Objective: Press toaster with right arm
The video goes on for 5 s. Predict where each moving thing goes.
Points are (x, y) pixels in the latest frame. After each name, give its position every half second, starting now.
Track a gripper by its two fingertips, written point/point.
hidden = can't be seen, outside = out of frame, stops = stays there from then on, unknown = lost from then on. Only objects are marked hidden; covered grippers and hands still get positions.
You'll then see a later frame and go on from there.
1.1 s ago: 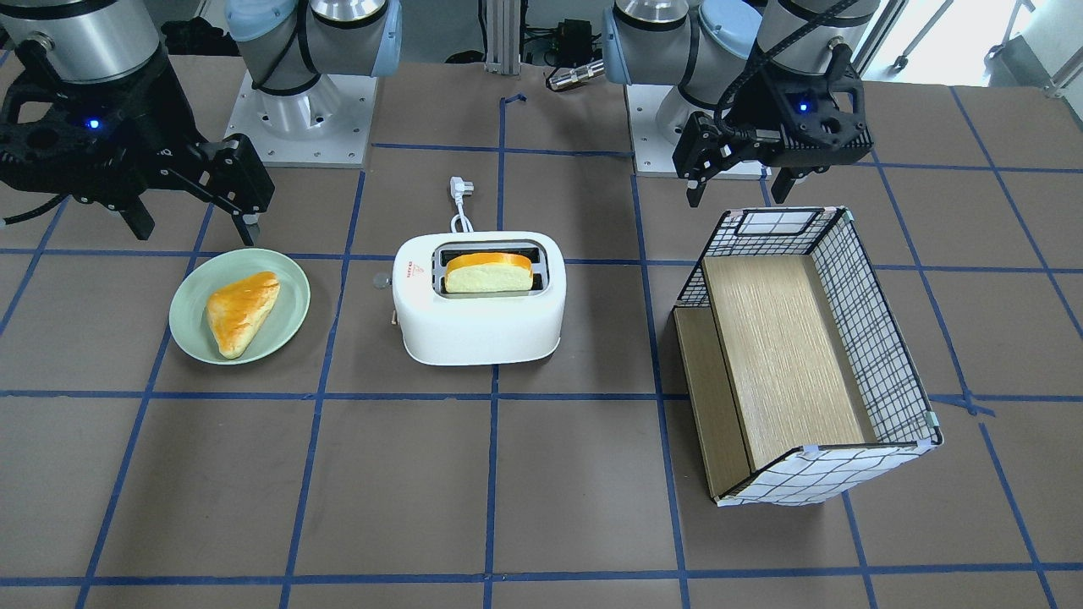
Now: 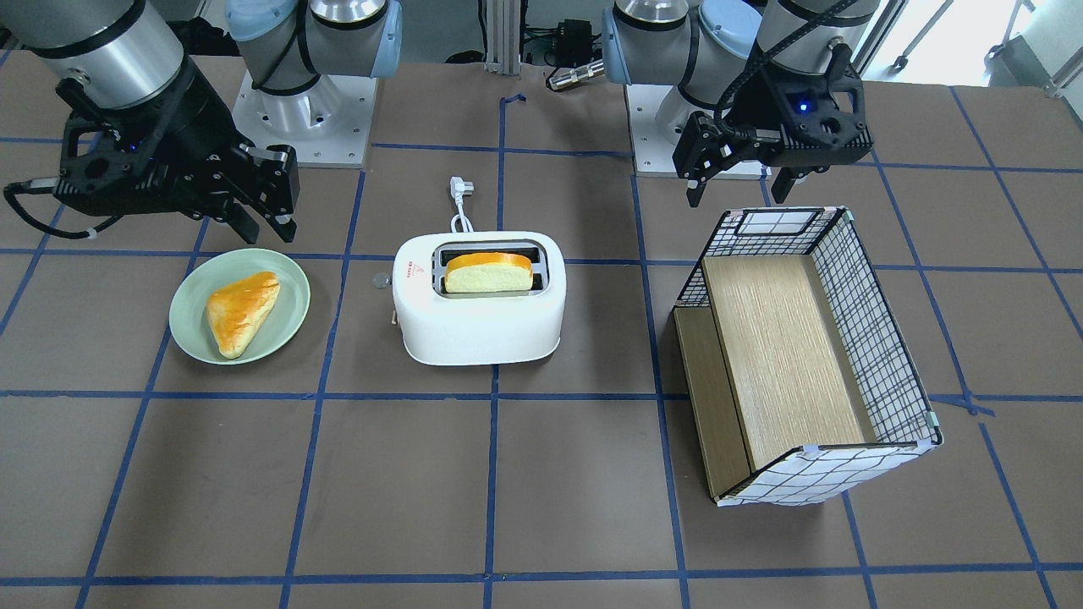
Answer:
toaster lever: (384, 281) (384, 281) (384, 281) (384, 281) (384, 281) (385, 283) (385, 287) (386, 290) (386, 299) stops
robot's right gripper: (294, 237)/(250, 238) (326, 250)/(326, 250) (358, 277)/(357, 277) (372, 286)/(372, 286) (367, 288)/(367, 289) (376, 283)/(376, 283) (382, 282)/(382, 282) (387, 288)/(386, 288) (388, 295)/(388, 295) stops

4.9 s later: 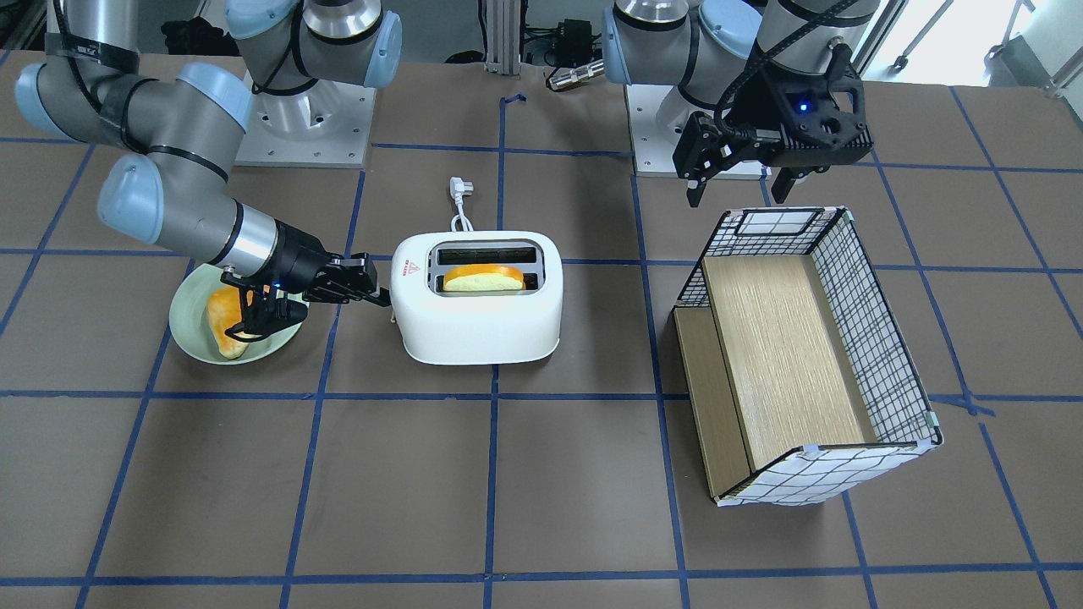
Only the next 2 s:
toaster lever: (386, 304) (385, 297) (385, 285) stops
robot's right gripper: (388, 300)/(388, 300) (378, 303)/(367, 307) (324, 278)/(271, 289) (261, 236)/(174, 237) (273, 235)/(181, 231)

